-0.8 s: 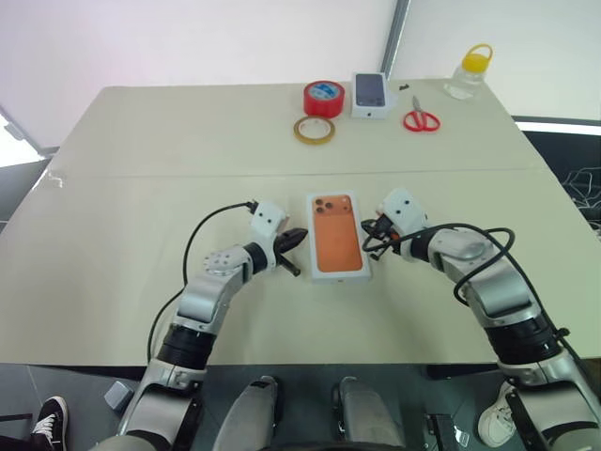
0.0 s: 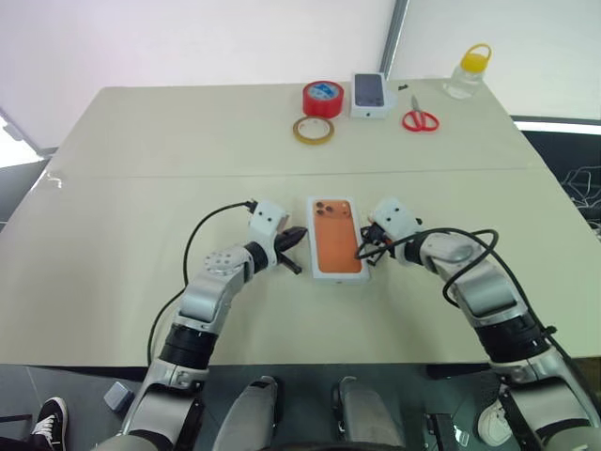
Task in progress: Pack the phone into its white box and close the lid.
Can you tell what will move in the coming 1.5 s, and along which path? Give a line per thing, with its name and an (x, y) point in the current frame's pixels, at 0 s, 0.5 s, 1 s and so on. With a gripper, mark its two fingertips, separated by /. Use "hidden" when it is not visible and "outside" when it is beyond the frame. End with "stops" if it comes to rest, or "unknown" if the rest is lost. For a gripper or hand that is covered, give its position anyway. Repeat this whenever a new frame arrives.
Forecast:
left gripper: (305, 227)/(307, 230) (291, 220)/(299, 227) (278, 222)/(294, 235) (252, 212)/(277, 232)
right gripper: (362, 228)/(360, 231) (359, 223)/(355, 229) (350, 229)/(344, 239) (355, 218)/(342, 236)

